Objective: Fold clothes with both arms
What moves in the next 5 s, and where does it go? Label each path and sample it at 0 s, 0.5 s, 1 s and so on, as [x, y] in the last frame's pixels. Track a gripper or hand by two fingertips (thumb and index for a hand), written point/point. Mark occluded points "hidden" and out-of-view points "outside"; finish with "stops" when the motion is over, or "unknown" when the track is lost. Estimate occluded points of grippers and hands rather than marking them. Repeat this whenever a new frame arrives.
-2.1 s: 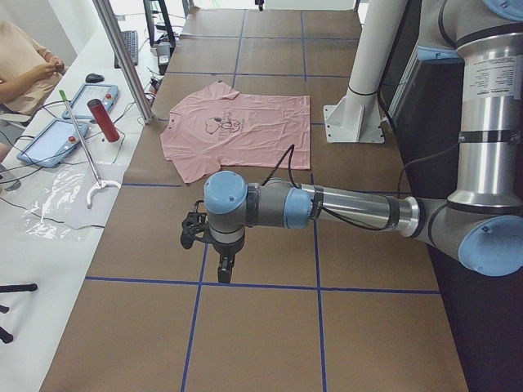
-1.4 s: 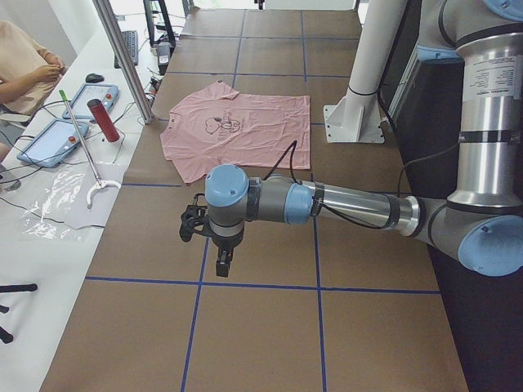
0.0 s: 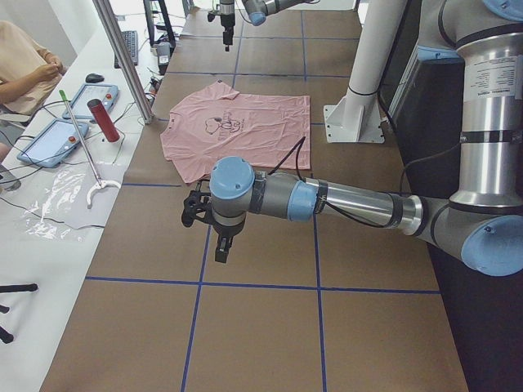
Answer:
robot's left gripper: [223, 257]/[231, 227] [224, 255]/[231, 226] [224, 253]/[232, 223] [225, 251]/[232, 222] [225, 249]/[232, 220] [225, 246]/[233, 217] [225, 246]/[233, 217] [225, 246]/[233, 217] [225, 245]/[233, 216] [221, 234]/[231, 206] [210, 200]/[215, 175]
robot's right gripper: [228, 52]/[231, 46] [215, 76]/[220, 70] [214, 81]/[219, 76] [216, 83]/[220, 78] [218, 83]/[219, 81] [215, 83]/[215, 83] [216, 93]/[216, 93] [212, 97]/[212, 96] [206, 96]/[206, 95] [202, 97]/[207, 90] [213, 86]/[219, 79]

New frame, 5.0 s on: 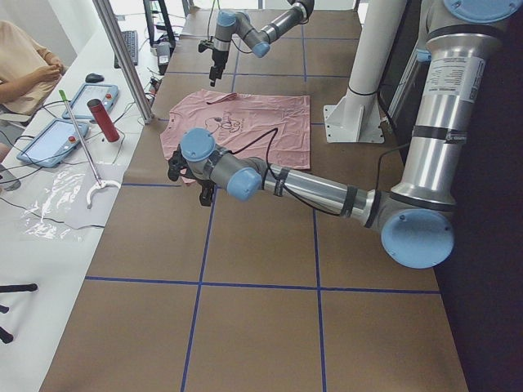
robot's left gripper: [210, 201]/[216, 176] [193, 182]/[196, 161] [189, 184]/[192, 168] [189, 187]/[191, 178] [187, 186]/[189, 179] [187, 174]/[187, 173] [191, 148]/[191, 148] [186, 143]/[186, 143] [189, 144]/[190, 139] [208, 143]/[210, 131] [228, 147]/[230, 134]
robot's right gripper: [213, 86]/[219, 80] [227, 68]/[233, 63] [236, 62]/[241, 57] [237, 61]/[242, 57] [237, 61]/[242, 57] [236, 61]/[242, 57] [237, 63]/[242, 59] [236, 65]/[241, 61] [234, 67]/[239, 62] [240, 70]/[246, 67] [272, 89]/[277, 84]

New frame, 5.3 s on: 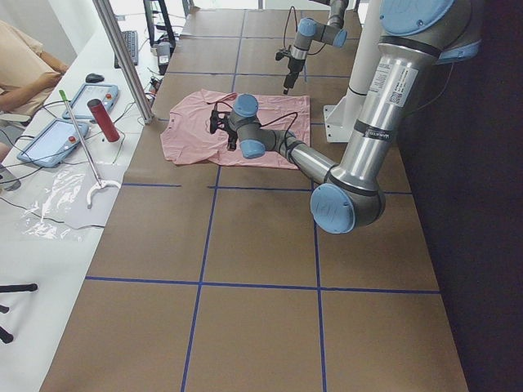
robot's left gripper: [229, 148]/[231, 134] [229, 149]/[231, 134] [229, 150]/[231, 135] [229, 151]/[231, 136] [229, 152]/[230, 137] [229, 152]/[230, 137] [250, 152]/[247, 137] [289, 153]/[283, 139] [310, 162]/[302, 150] [316, 167]/[309, 156] [315, 166]/[311, 159]
robot's right gripper: [285, 94]/[290, 88] [296, 98]/[303, 93] [300, 99]/[306, 95] [302, 99]/[308, 95] [303, 99]/[308, 95] [307, 98]/[307, 98] [310, 94]/[310, 94] [310, 87]/[310, 87] stops

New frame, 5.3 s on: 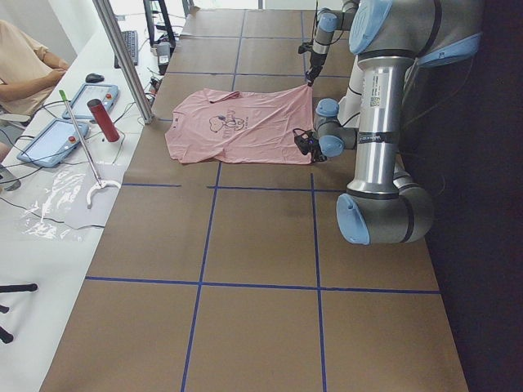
pink T-shirt: [241, 127] [249, 123] [246, 122] [237, 123] [229, 123] [223, 124] stops
human hand: [57, 69]/[66, 71] [57, 69]/[66, 70] [57, 69]/[66, 70] [57, 69]/[66, 71] [57, 69]/[66, 71] [58, 69]/[67, 69] [58, 68]/[67, 69] [58, 68]/[67, 69] [57, 69]/[66, 70] [37, 50]/[42, 48] [3, 18]/[2, 10]
robot's left gripper: [313, 162]/[313, 161] [320, 146]/[320, 146] [325, 126]/[324, 126] [280, 119]/[280, 119] [230, 134]/[229, 133] [204, 148]/[204, 148] [198, 159]/[198, 158] [197, 156]/[197, 155] [209, 155]/[206, 141] [214, 156]/[210, 136] [213, 157]/[210, 137]
robot's right gripper: [310, 86]/[310, 86] [311, 81]/[311, 81] [308, 68]/[308, 68] [272, 71]/[272, 71] [235, 74]/[235, 74] [211, 84]/[211, 84] [206, 89]/[207, 89] [203, 91]/[208, 88] [215, 83]/[224, 78] [237, 81]/[246, 78] [247, 88]/[255, 85]

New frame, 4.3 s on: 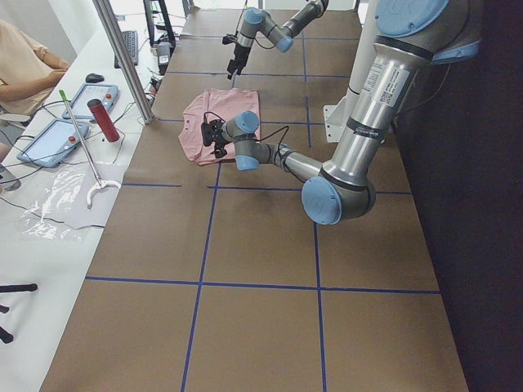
pink T-shirt: [221, 126] [221, 126] [221, 126] [221, 126] [221, 126] [221, 126] [239, 120] [263, 113] [288, 106] stops
human hand: [57, 69]/[66, 71] [9, 23]/[9, 16] [3, 19]/[2, 10] [2, 19]/[1, 11] [2, 20]/[1, 11] outside outside outside outside outside outside
robot's left gripper: [212, 154]/[209, 134] [214, 158]/[211, 138] [213, 156]/[209, 136] [213, 155]/[209, 135] [213, 153]/[210, 133] [214, 146]/[211, 126] [215, 144]/[211, 124] [219, 137]/[216, 116] [228, 127]/[224, 107] [261, 129]/[253, 112] [287, 143]/[278, 131]
robot's right gripper: [230, 79]/[238, 75] [244, 85]/[252, 83] [249, 88]/[256, 86] [251, 91]/[259, 88] [253, 92]/[259, 89] [256, 91]/[256, 91] [261, 85]/[261, 85] [306, 74]/[306, 74] [332, 73]/[334, 71] [302, 65]/[311, 62] [274, 61]/[282, 59]

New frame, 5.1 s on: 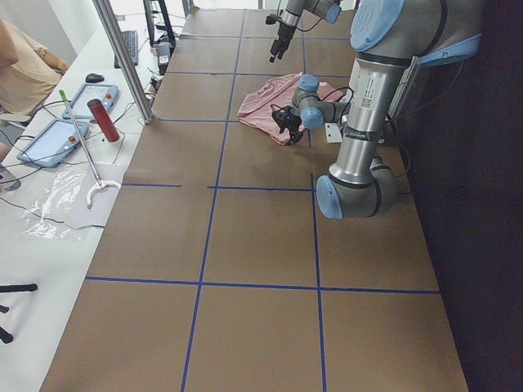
pink T-shirt: [288, 105] [288, 105] [288, 105] [284, 107] [276, 112] [262, 119] [248, 127] stops
robot's left gripper: [289, 145]/[281, 133] [289, 145]/[284, 138] [287, 144]/[286, 141] [282, 142]/[282, 142] [255, 140]/[255, 140] [204, 138]/[204, 138] [195, 138]/[193, 129] [206, 134]/[204, 123] stops
robot's right gripper: [271, 62]/[278, 59] [267, 67]/[274, 63] [267, 67]/[274, 64] [267, 67]/[274, 64] [267, 68]/[274, 64] [267, 69]/[275, 65] [266, 79]/[273, 75] [279, 100]/[287, 95] [285, 109]/[292, 103] [288, 110]/[294, 106] [290, 111]/[295, 107]

